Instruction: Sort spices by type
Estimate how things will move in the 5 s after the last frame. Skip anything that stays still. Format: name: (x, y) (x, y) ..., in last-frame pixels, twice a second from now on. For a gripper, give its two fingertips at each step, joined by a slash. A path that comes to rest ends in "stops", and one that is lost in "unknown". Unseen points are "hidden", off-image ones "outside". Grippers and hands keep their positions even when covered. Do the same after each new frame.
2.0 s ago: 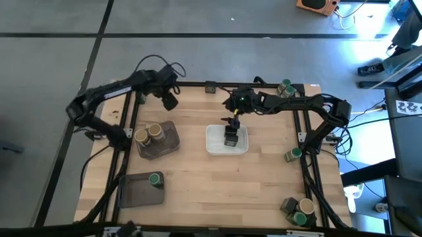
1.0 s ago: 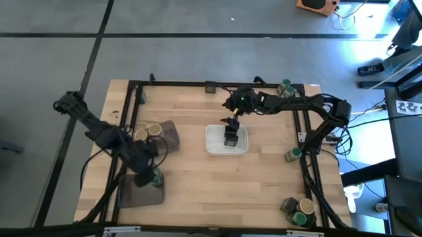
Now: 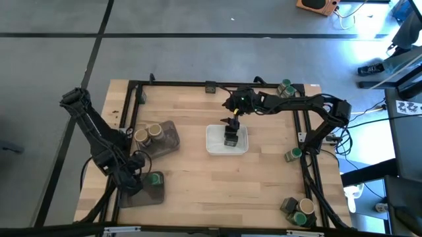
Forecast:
black spice tin: (210, 87) (210, 87) (210, 87) (210, 87) (210, 87) (210, 87) (210, 87) (210, 87) (210, 87) (214, 89) (214, 112)
robot's left gripper: (132, 176)/(136, 183) (133, 183)/(137, 190) (131, 179)/(136, 189) (135, 176)/(140, 186) (159, 146)/(162, 156) (161, 109)/(169, 117) (170, 104)/(177, 113) (172, 96)/(179, 105) stops
robot's right gripper: (221, 120)/(223, 105) (219, 121)/(221, 107) (219, 122)/(220, 108) (219, 122)/(220, 108) (219, 122)/(220, 108) (217, 105)/(221, 90) (213, 88)/(216, 74) (210, 91)/(213, 79) (212, 87)/(213, 83) (215, 90)/(216, 85) (218, 113)/(218, 107)

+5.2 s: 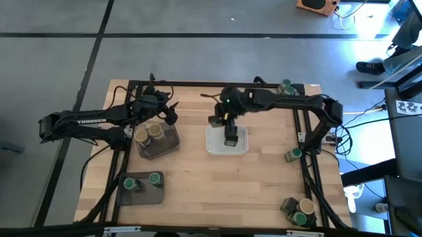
black spice tin: (214, 121) (214, 129) stops
robot's right gripper: (217, 123)/(216, 117) (215, 131)/(215, 126) (215, 132)/(215, 127) (214, 135)/(215, 127) (220, 123)/(222, 111) (253, 86)/(262, 77) (274, 77)/(285, 71) (283, 85)/(293, 79) (283, 89)/(293, 84) (285, 93)/(293, 87) (283, 96)/(291, 90)

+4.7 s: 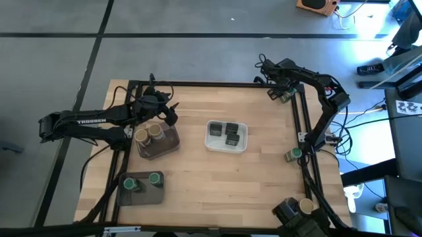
green-lidded spice jar: (288, 94) (283, 98) (278, 101) (281, 99) (281, 99) (282, 99) (274, 101) (266, 103) stops
robot's right gripper: (284, 94)/(292, 89) (281, 97)/(289, 91) (276, 100)/(284, 93) (279, 98)/(286, 91) (280, 99)/(288, 93) (278, 101)/(286, 95) (266, 103)/(273, 96) stops

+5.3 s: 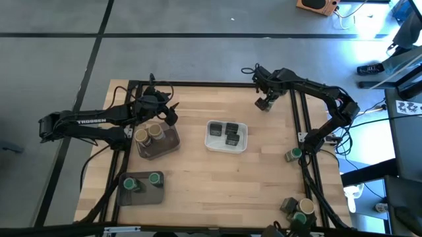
green-lidded spice jar: (269, 103) (269, 103) (268, 103) hidden hidden hidden hidden (211, 163) stops
robot's left gripper: (172, 94)/(179, 103) (172, 94)/(179, 103) (172, 94)/(179, 103) (174, 97)/(181, 106) (179, 105)/(184, 115) (182, 118)/(185, 129) (181, 126)/(184, 138) (182, 127)/(184, 139) (182, 127)/(184, 139) (191, 133)/(192, 145) (210, 152)/(209, 164)
robot's right gripper: (264, 103)/(275, 92) (267, 107)/(276, 98) (266, 108)/(273, 100) (265, 107)/(269, 101) (243, 108)/(247, 101) (215, 143)/(216, 134) (212, 165)/(212, 156) (215, 165)/(216, 155) (213, 166)/(215, 155) (224, 159)/(226, 145) (237, 160)/(241, 146)

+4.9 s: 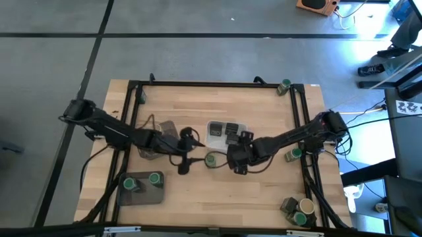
green-lidded spice jar: (210, 161) (210, 161) (210, 161) (201, 169) (169, 181) (149, 185) (148, 183) stops
robot's left gripper: (206, 148)/(205, 160) (214, 154)/(215, 166) (214, 155)/(215, 166) (210, 164)/(210, 173) (171, 181)/(168, 191) (153, 180)/(149, 190) (152, 177)/(149, 187) (153, 174)/(150, 184) (153, 174)/(150, 185) (151, 174)/(145, 188) (161, 153)/(159, 168)
robot's right gripper: (236, 158)/(238, 145) (239, 170)/(243, 156) (239, 175)/(241, 161) (235, 175)/(238, 161) (232, 174)/(235, 160) (232, 174)/(235, 160) (234, 177)/(236, 163) (234, 178)/(236, 163) (233, 177)/(235, 162) (234, 178)/(236, 163) (238, 163)/(241, 149)

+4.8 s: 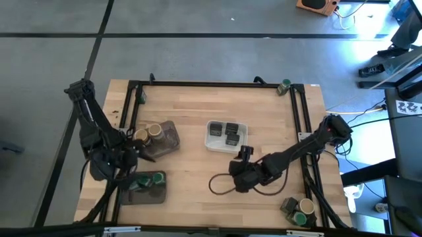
green-lidded spice jar: hidden hidden (293, 155) (293, 155) (293, 155) hidden hidden (254, 162) (237, 164) hidden hidden
robot's left gripper: (156, 162)/(152, 177) (168, 138)/(169, 153) (173, 135)/(173, 149) (174, 136)/(174, 150) (174, 136)/(175, 150) (174, 136)/(175, 150) (174, 136)/(175, 150) (174, 136)/(175, 150) (174, 136)/(175, 150) (176, 140)/(178, 153) (186, 144)/(187, 158)
robot's right gripper: (232, 173)/(234, 158) (248, 149)/(252, 134) (274, 142)/(283, 133) (282, 150)/(293, 143) (289, 154)/(301, 147) (290, 160)/(301, 153) (281, 162)/(290, 155) (267, 163)/(272, 158) (241, 164)/(243, 157) (219, 170)/(219, 161) (218, 172)/(219, 163)

